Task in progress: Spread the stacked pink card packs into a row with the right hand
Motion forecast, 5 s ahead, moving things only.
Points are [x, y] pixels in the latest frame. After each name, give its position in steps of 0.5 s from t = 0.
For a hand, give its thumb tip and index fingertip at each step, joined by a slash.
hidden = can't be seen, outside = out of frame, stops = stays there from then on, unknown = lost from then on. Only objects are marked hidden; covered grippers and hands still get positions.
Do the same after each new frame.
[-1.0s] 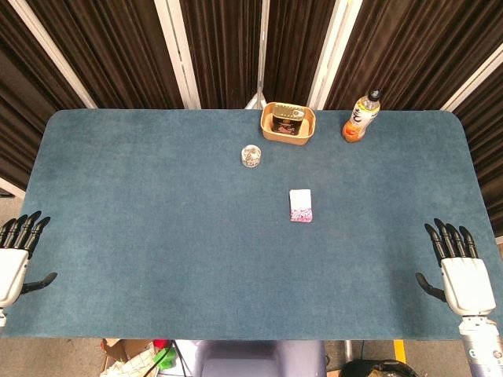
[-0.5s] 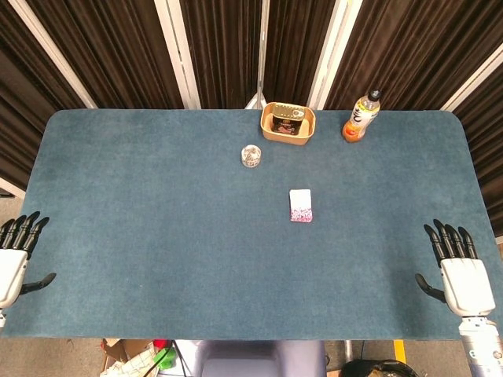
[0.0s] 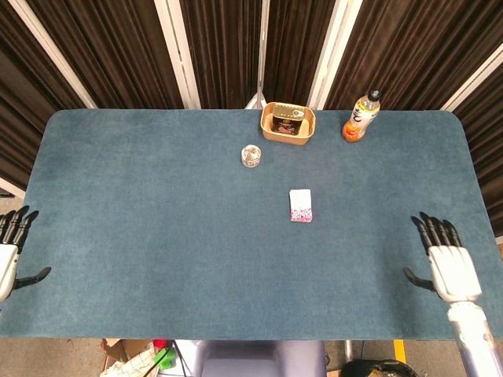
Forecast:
pink patterned card pack: [300, 205] [300, 205] [300, 205] [300, 205] [300, 205] [300, 205] [301, 206] [300, 207] [316, 209] [329, 214] [329, 214]
pink patterned card pack: [300, 206] [300, 206] [300, 206] [300, 206] [300, 206] [300, 206] [300, 207] [299, 208] [316, 210] [328, 214] [328, 214]
left robot hand: [50, 269]/[38, 211] [53, 270]/[40, 212] [53, 272]/[42, 214] [54, 272]/[42, 214] [55, 272]/[44, 214] [56, 273]/[45, 215] stops
right robot hand: [405, 269]/[412, 217] [350, 241]/[347, 193] [310, 227]/[306, 184] [303, 226]/[299, 186] [299, 223]/[297, 186] [298, 222]/[297, 186] [298, 224]/[298, 189] [297, 224]/[298, 190] [313, 227]/[315, 192] [329, 232]/[329, 193] [331, 234]/[329, 194]

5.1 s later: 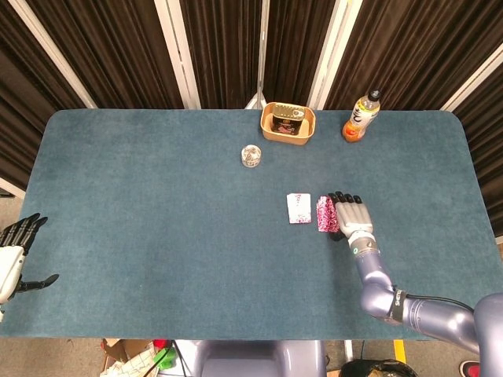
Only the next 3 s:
pink patterned card pack: [329, 214] [329, 214] [329, 213] [332, 211] [346, 212] [367, 218] [366, 222]
right robot hand: [331, 235]/[329, 195] [329, 232]/[328, 192] [329, 231]/[326, 195] [333, 229]/[331, 195] [347, 230]/[346, 195] [366, 236]/[367, 202] [375, 245]/[376, 203]

